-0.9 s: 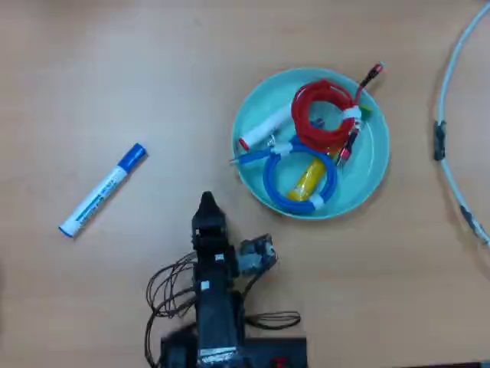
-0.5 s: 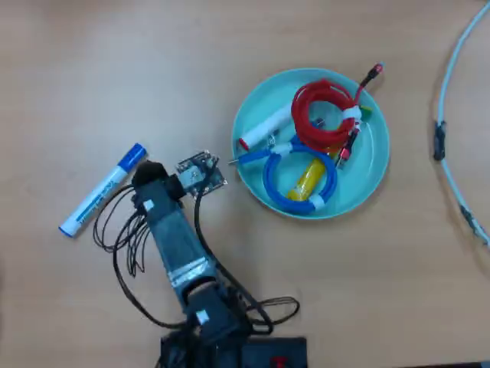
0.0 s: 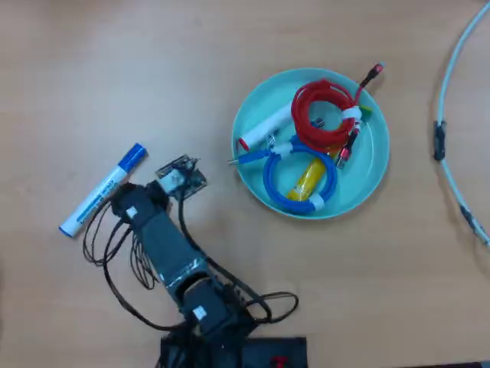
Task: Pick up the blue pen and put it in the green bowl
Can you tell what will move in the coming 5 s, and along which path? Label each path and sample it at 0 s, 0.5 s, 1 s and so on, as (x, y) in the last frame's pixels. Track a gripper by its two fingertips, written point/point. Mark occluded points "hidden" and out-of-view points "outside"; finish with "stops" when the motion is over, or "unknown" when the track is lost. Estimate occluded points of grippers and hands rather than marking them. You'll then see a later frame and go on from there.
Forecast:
blue and white marker pen: (103, 190) (103, 190) (103, 190) (102, 189) (98, 186) (103, 189) (105, 191) (119, 202) (130, 210) (136, 200) (161, 189)
gripper: (110, 195)/(148, 210) (60, 192)/(102, 209) (58, 177)/(92, 203) (58, 177)/(91, 201) (54, 173)/(85, 197) (74, 189)/(86, 197) (82, 195)/(85, 198) (92, 206)/(94, 209) (113, 214)/(114, 217) (114, 206)/(116, 209) (148, 189)/(150, 193)

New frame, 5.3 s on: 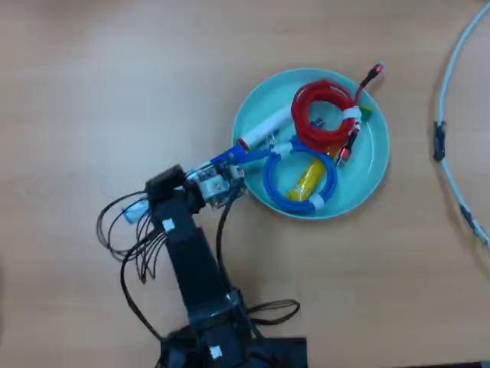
blue and white marker pen: (185, 182) (224, 176) (263, 169) (289, 161) (299, 149) (303, 140) (298, 135) (293, 129) stops
gripper: (164, 172)/(166, 175) (208, 135)/(209, 138) (265, 143)/(265, 146) (275, 141)/(275, 145) (291, 123)/(290, 127) (293, 116)/(291, 126) (296, 108)/(291, 126) (284, 126)/(279, 146) (223, 165)/(223, 186) (178, 179)/(182, 198) (192, 209)/(194, 226)

